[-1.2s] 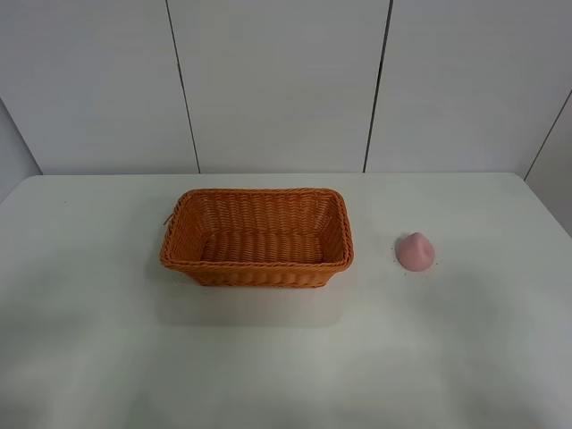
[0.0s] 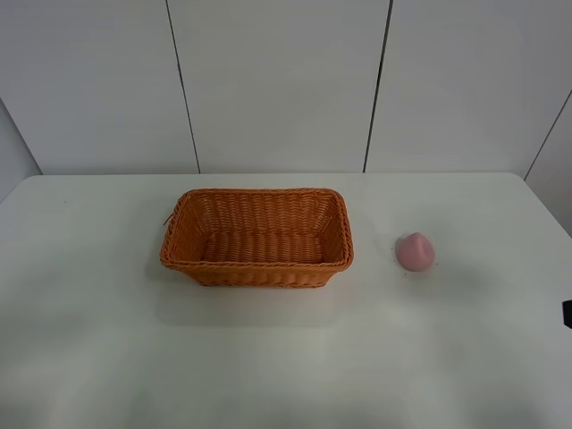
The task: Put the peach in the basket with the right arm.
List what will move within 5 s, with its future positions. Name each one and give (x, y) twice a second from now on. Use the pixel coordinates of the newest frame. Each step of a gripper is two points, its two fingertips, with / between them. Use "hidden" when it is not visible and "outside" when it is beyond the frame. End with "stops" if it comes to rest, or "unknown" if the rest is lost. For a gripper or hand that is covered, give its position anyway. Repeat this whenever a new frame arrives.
pink peach: (416, 252) (416, 252) (416, 252) (416, 252) (416, 252) (423, 230) (402, 195) (357, 150) (276, 192) (251, 226) (252, 236)
black robot gripper: outside (460, 276)/(531, 273) (420, 231)/(476, 226) (403, 244)/(453, 238) (395, 257)/(438, 253) (411, 228)/(427, 232) (393, 190)/(398, 197) (347, 145)/(353, 152) (264, 186)/(270, 193) (235, 221)/(256, 219) (233, 207)/(280, 189)

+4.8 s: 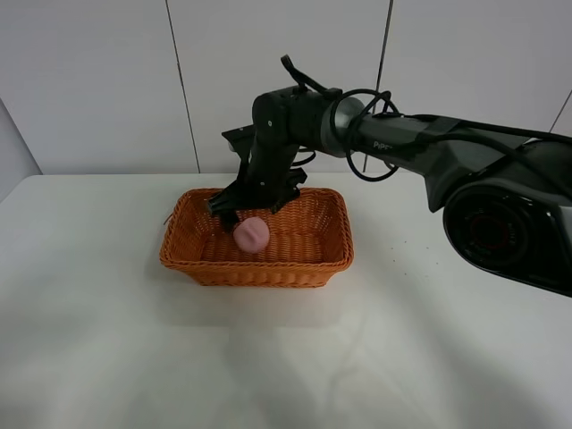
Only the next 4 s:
black robot gripper: (228, 231)/(273, 213) (252, 178)/(301, 163) (328, 156)/(376, 148) (398, 145)/(447, 144) (421, 151)/(473, 151) (460, 202)/(527, 201) (526, 311)/(566, 309) outside outside

